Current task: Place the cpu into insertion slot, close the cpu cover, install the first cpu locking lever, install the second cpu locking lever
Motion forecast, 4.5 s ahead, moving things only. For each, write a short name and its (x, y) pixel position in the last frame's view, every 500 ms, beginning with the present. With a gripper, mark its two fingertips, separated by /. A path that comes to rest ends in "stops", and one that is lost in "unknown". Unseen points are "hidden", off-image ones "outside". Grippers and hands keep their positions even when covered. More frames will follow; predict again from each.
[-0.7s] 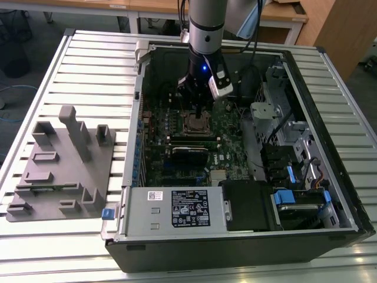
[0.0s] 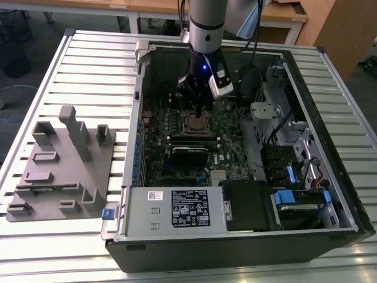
robot gripper: (197, 117)/(199, 117) (197, 117)/(199, 117) (197, 117)/(199, 117) (195, 117)/(197, 117) (192, 117)/(194, 117) (188, 117)/(190, 117) (187, 117)/(188, 117) stops

